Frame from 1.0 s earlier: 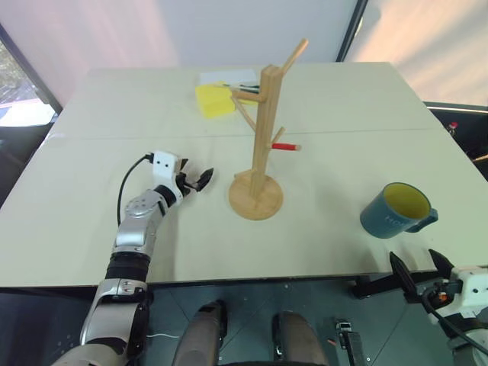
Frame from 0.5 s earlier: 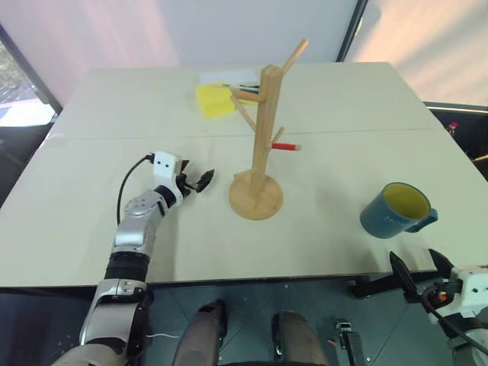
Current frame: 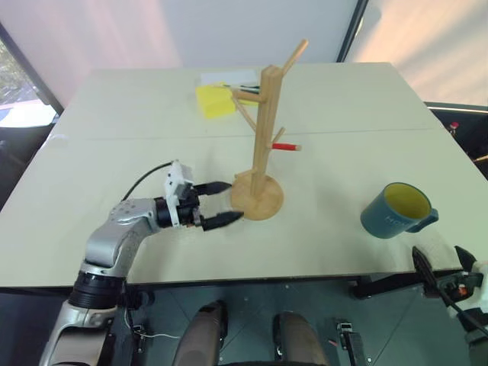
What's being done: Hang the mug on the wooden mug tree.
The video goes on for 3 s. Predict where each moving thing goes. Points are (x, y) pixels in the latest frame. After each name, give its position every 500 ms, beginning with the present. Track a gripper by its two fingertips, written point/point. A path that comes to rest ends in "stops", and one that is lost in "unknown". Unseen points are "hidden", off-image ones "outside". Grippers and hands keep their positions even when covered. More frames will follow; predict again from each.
blue mug with yellow-green interior: (398, 210) (398, 210) (398, 210) (387, 209) (334, 200) (296, 175) (272, 172)
left gripper: (232, 185)/(244, 213) (253, 210)/(259, 247) (250, 213)/(256, 251) (243, 208)/(251, 244) (217, 187)/(230, 217) (206, 174)/(221, 202) (203, 169)/(220, 197)
right gripper: (414, 246)/(455, 246) (419, 232)/(460, 232) (412, 226)/(445, 218) (407, 216)/(416, 213) (357, 187)/(361, 181) (316, 152)/(319, 147) (291, 149)/(294, 143)

